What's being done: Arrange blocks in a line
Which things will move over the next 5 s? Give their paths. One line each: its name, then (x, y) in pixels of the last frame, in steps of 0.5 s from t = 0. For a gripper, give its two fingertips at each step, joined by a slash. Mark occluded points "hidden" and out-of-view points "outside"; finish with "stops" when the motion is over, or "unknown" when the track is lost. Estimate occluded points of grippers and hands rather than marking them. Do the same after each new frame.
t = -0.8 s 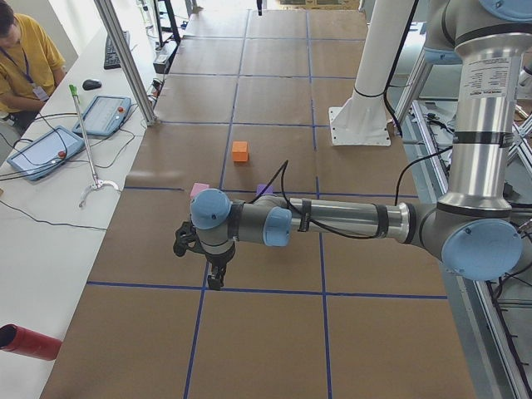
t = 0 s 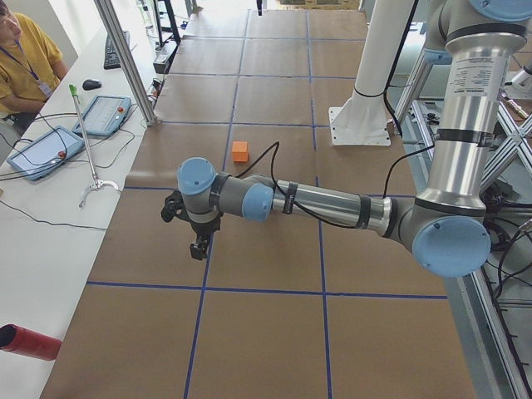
orange cube: (239, 151) (239, 151) (239, 151) (239, 151) (239, 151) (236, 165) (232, 180) (229, 192) (231, 194) stops
left gripper: (197, 259)/(201, 253) (208, 189)/(210, 183) (218, 176)/(220, 169) (228, 168)/(230, 160) (238, 160)/(239, 150) (236, 173)/(237, 163) (231, 189)/(233, 178) (228, 201)/(230, 191) (229, 202)/(231, 191) (230, 203)/(232, 192) (228, 209)/(230, 197)

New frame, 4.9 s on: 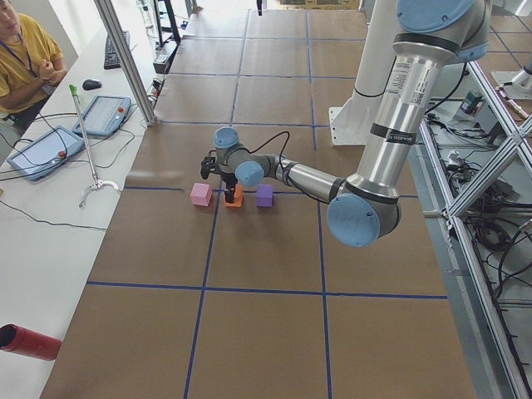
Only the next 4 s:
left gripper: (229, 203)/(232, 191) (219, 234)/(222, 224) (209, 266)/(213, 256) (203, 289)/(207, 281) stops

